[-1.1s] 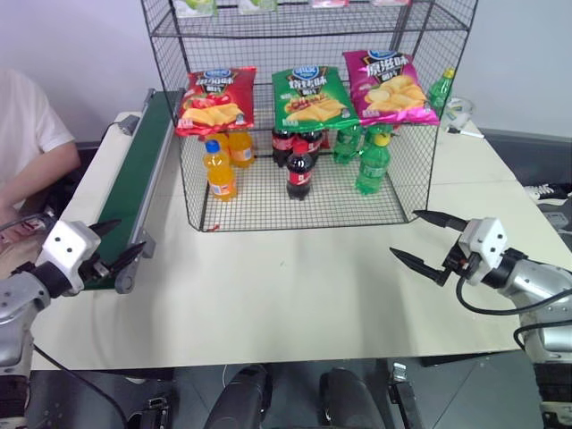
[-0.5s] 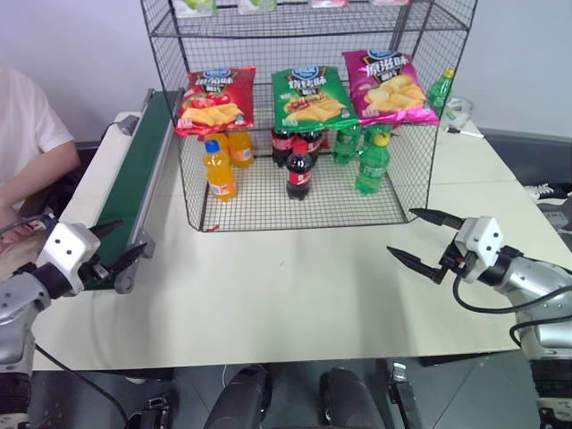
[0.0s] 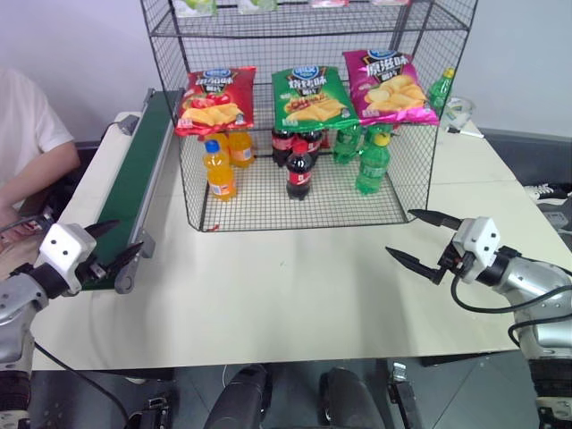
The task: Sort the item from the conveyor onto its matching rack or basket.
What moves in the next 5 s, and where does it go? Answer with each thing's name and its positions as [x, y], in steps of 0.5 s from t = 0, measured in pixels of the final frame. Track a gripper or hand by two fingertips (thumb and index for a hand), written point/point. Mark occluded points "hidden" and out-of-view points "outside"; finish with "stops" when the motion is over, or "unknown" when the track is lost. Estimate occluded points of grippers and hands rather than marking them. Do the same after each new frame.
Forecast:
red chip bag: [216, 101] [216, 101] [179, 102] [56, 99] [154, 75] [157, 104] [150, 117] [143, 131] [138, 146] [130, 164] [121, 183]
left gripper: [120, 221]/[144, 241] [119, 218]/[144, 240] [118, 214]/[144, 235] [121, 214]/[147, 235] [125, 217]/[150, 237] [124, 224]/[150, 244] [117, 231]/[145, 251] [98, 233]/[132, 256] [59, 242]/[95, 274] [57, 250]/[89, 281] [55, 258]/[83, 287]
right gripper: [408, 211]/[385, 247] [409, 211]/[386, 247] [413, 210]/[388, 243] [413, 211]/[388, 243] [408, 208]/[383, 242] [402, 207]/[379, 241] [392, 204]/[370, 240] [377, 208]/[358, 245] [353, 223]/[340, 261] [343, 232]/[335, 273] [334, 242]/[330, 285]
hand on the left: [38, 228]/[23, 242] [39, 230]/[26, 244] [43, 236]/[32, 250] [43, 236]/[32, 250] [43, 234]/[31, 249] [42, 235]/[29, 250] [39, 236]/[28, 251] [40, 236]/[28, 252] [41, 233]/[31, 246] stops
hand on the right: outside outside [205, 97]/[213, 137] outside [151, 82]/[155, 96] [152, 111]/[154, 122] outside [26, 145]/[33, 155] [31, 144]/[38, 154] outside outside

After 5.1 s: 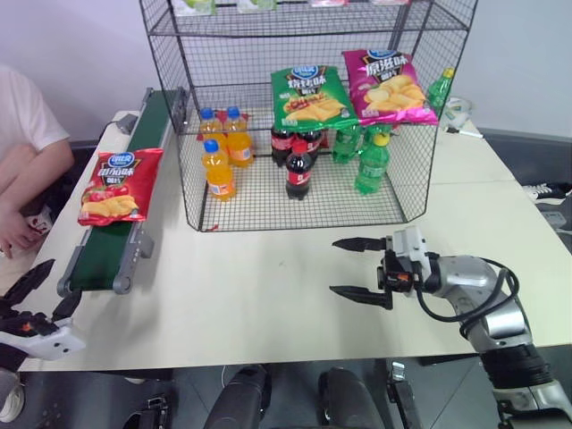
red chip bag: [120, 187] [111, 208] [101, 235] [92, 251] [92, 241] [135, 183] [193, 117] [216, 97] stops
left gripper: [55, 259]/[81, 289] [57, 260]/[85, 289] [54, 258]/[84, 288] [69, 255]/[88, 277] [83, 240]/[90, 250] [126, 179]/[131, 188] [186, 111]/[190, 121] [212, 92]/[218, 102] [200, 114]/[210, 125] [177, 156]/[193, 168] [154, 199]/[175, 212]
right gripper: [332, 244]/[329, 287] [332, 241]/[327, 284] [332, 239]/[326, 282] [332, 237]/[326, 280] [336, 227]/[328, 269] [353, 193]/[330, 228] [366, 164]/[329, 194] [363, 162]/[326, 192] [367, 164]/[331, 194] [379, 174]/[346, 206] [390, 184]/[362, 219]

